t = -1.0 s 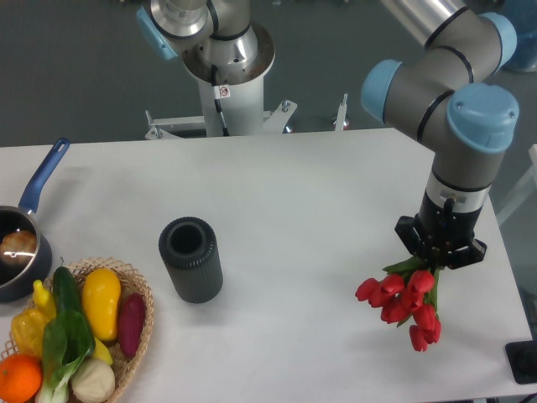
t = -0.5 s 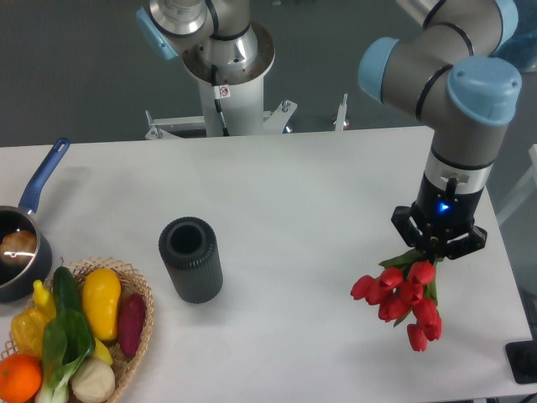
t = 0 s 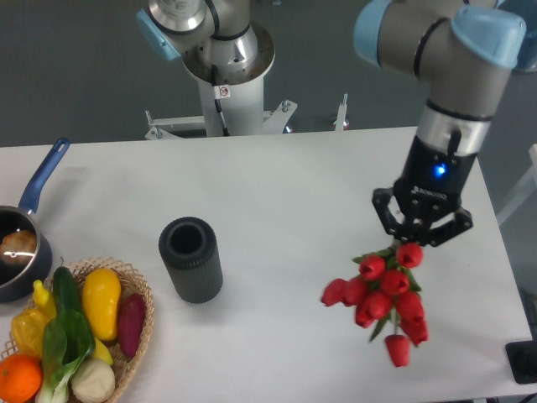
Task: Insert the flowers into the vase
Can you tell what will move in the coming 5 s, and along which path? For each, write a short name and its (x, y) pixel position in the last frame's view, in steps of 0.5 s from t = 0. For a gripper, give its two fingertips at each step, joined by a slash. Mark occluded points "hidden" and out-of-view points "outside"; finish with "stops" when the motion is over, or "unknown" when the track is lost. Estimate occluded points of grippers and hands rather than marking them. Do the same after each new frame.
bouquet of red tulips: (381, 296) (329, 254) (259, 209) (212, 173) (175, 168) (157, 175) (159, 191) (162, 217) (171, 239) (175, 246) (174, 246)
gripper: (413, 258)/(413, 258) (358, 225)/(358, 225) (284, 196)/(284, 196) (246, 170)/(246, 170) (209, 172)/(209, 172) (184, 174)/(184, 174) (188, 190)/(188, 190) (183, 205)/(183, 205) (194, 227)/(194, 227) (203, 235)/(203, 235) (199, 235)/(199, 235)

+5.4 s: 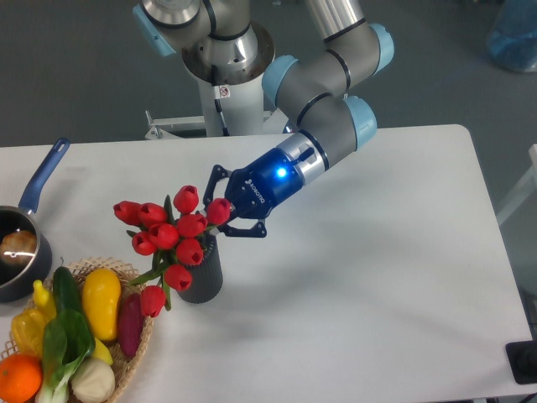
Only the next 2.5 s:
gripper: (196, 236)/(196, 236) (218, 252)/(187, 211) (247, 244)/(209, 204) (323, 224)/(276, 193) (412, 233)/(358, 211) (454, 241)/(405, 222)

